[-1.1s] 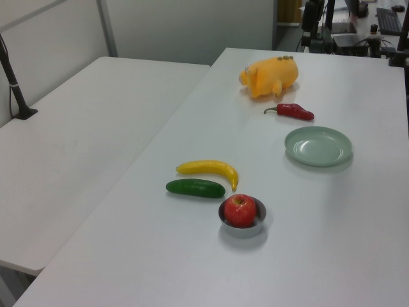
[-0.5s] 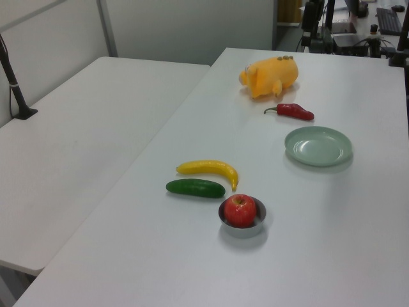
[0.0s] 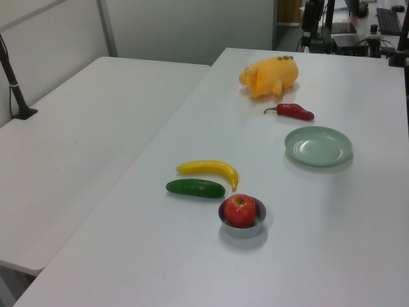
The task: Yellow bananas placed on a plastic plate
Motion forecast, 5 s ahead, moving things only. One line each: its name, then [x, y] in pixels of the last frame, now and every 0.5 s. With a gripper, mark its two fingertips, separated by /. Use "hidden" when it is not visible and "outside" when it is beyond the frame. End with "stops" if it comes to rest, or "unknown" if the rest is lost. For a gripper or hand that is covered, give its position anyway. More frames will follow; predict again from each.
yellow banana: [210, 169] [210, 169] [210, 169] [210, 169] [210, 169] [210, 169] [210, 169] [210, 161] [242, 124] [292, 113] [316, 121]
gripper: [311, 36]/[305, 45] [312, 42]/[306, 52] [296, 74]/[291, 86] [258, 98]/[251, 111] [235, 126]/[227, 140] [227, 149]/[218, 164] [223, 159]/[215, 172] [218, 158]/[215, 164] [249, 121]/[246, 126] [302, 107]/[300, 112] [325, 114]/[322, 120]

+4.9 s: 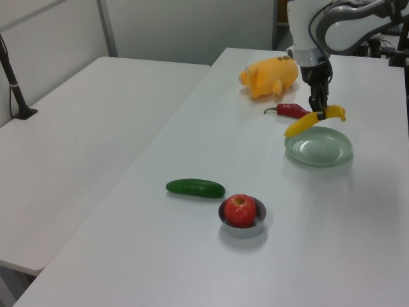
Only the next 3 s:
yellow banana: [315, 118] [318, 132] [319, 140] stops
gripper: [323, 112]/[321, 118] [327, 126]/[325, 132] [330, 118]/[323, 131] [336, 93]/[327, 108] [330, 54]/[319, 65] [326, 26]/[314, 34] [321, 29]/[315, 37]

